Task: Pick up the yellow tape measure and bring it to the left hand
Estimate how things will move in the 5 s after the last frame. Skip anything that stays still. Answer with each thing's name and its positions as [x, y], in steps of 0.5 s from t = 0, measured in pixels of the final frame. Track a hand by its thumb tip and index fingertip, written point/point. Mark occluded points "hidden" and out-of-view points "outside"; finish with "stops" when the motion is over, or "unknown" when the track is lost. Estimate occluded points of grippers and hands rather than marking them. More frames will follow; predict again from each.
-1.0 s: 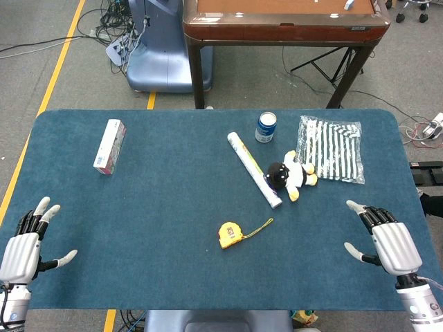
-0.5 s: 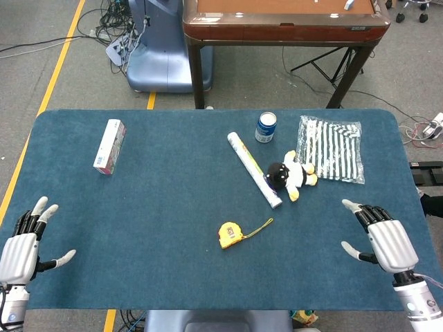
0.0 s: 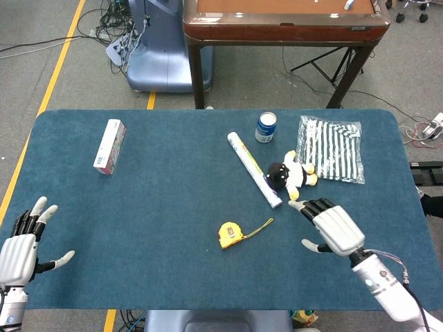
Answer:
yellow tape measure: [230, 234] [230, 234] [230, 234] [230, 234] [230, 234] [229, 233] [223, 223] [208, 208] [188, 202] [177, 199] [168, 200]
left robot hand: [73, 252]/[56, 206] [70, 253]/[53, 208] [67, 254]/[48, 209] [65, 254]/[46, 209] [66, 253]/[47, 209] [68, 251]/[50, 207] [78, 244]/[65, 199] [106, 225]/[94, 175] [126, 217]/[115, 167] [139, 218]/[130, 167] [148, 216]/[139, 166]
right robot hand: [302, 241]/[289, 202] [260, 246]/[240, 214] [242, 247]/[221, 218] [239, 248]/[217, 220] [239, 246]/[219, 220] [235, 241]/[220, 219] [229, 233]/[215, 209] [213, 220]/[203, 193] [192, 214]/[184, 186] [182, 212]/[176, 183] [173, 213]/[166, 184]

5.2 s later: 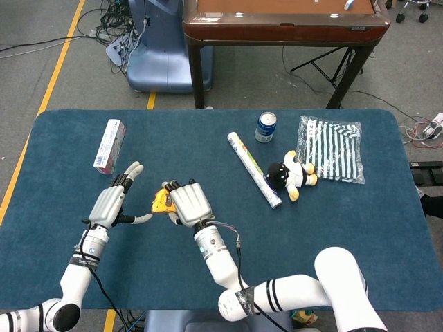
yellow tape measure: [165, 201] [161, 200] [159, 201] [159, 202] [162, 201] [164, 200] [165, 198] [165, 198] [167, 197] [169, 196] [176, 199]
left robot hand: [152, 215]/[143, 166] [154, 216]/[145, 167] [154, 215]/[145, 167] [153, 214]/[142, 166] [149, 212]/[140, 169] [142, 207]/[138, 178] [136, 203]/[135, 189] [134, 201]/[136, 195] [132, 200]/[135, 198] [128, 198]/[133, 197] [124, 198]/[130, 198]
right robot hand: [170, 213]/[163, 185] [166, 213]/[160, 184] [165, 213]/[158, 185] [165, 214]/[158, 186] [167, 214]/[160, 185] [169, 212]/[163, 184] [170, 211]/[163, 182] [170, 210]/[164, 182] [172, 209]/[166, 181] [174, 209]/[168, 181] [181, 211]/[173, 183]

